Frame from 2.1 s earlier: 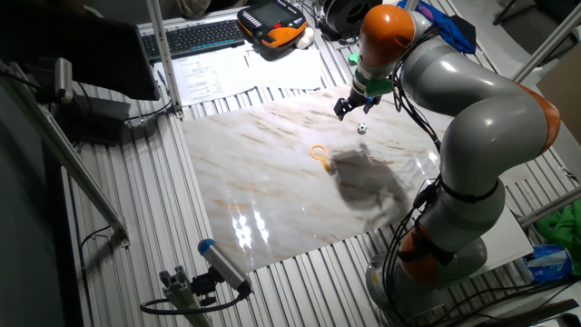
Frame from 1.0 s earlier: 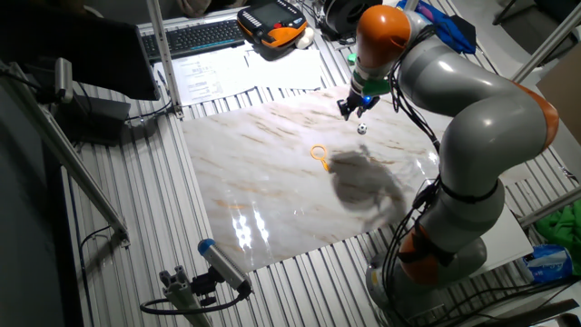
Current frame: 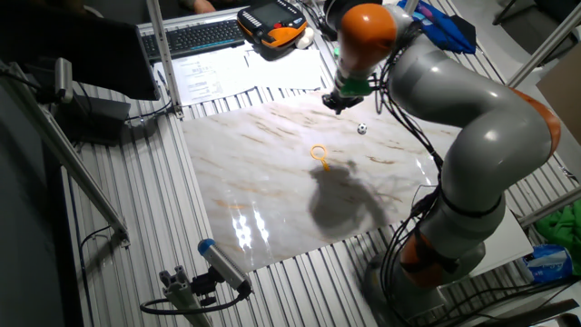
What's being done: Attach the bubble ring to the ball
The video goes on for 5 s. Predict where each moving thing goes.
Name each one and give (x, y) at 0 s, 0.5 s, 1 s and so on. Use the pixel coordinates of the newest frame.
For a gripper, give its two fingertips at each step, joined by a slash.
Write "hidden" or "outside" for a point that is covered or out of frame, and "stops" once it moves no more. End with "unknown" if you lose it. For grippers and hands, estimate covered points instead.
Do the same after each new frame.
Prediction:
gripper: (339, 112)/(339, 112) (332, 111)/(332, 111) (331, 114)/(331, 114) (331, 114)/(331, 114) (330, 114)/(330, 114) (321, 116)/(321, 116) (313, 123)/(315, 123) (310, 131)/(310, 131) (310, 132)/(310, 132) (310, 132)/(310, 132) (311, 136)/(313, 135)

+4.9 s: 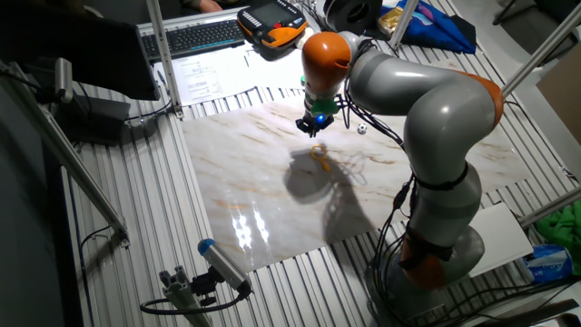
gripper: (313, 137)/(315, 137) (319, 146)/(322, 146) (321, 147)/(323, 147) (321, 147)/(323, 147) (322, 149)/(324, 148) (321, 153)/(326, 152) (320, 158)/(327, 156) (320, 161)/(327, 159) stops

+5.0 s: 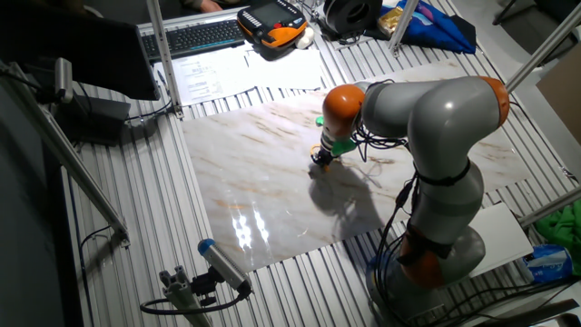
orange bubble ring: (320, 156) (326, 150) (337, 143) (347, 137) (356, 131) (358, 130) (359, 131) stops
gripper: (322, 164)/(325, 162) (326, 158)/(329, 157) (332, 149)/(336, 149) (343, 142)/(347, 142) (353, 138)/(357, 138) (355, 138)/(359, 138) (355, 138)/(359, 138) (359, 135)/(363, 135) stops

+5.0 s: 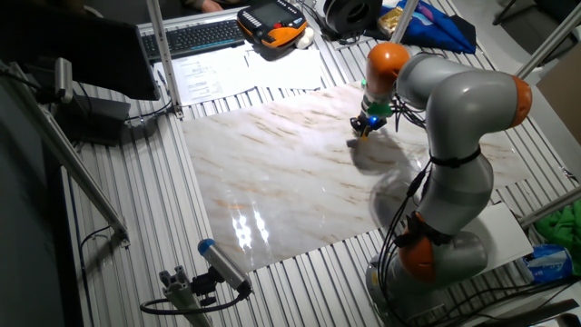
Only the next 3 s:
gripper: (359, 134)/(363, 134) (359, 135)/(365, 135) (358, 134)/(365, 134) (355, 131)/(362, 130) (351, 131)/(358, 130) (351, 131)/(358, 129) (344, 131)/(352, 130)

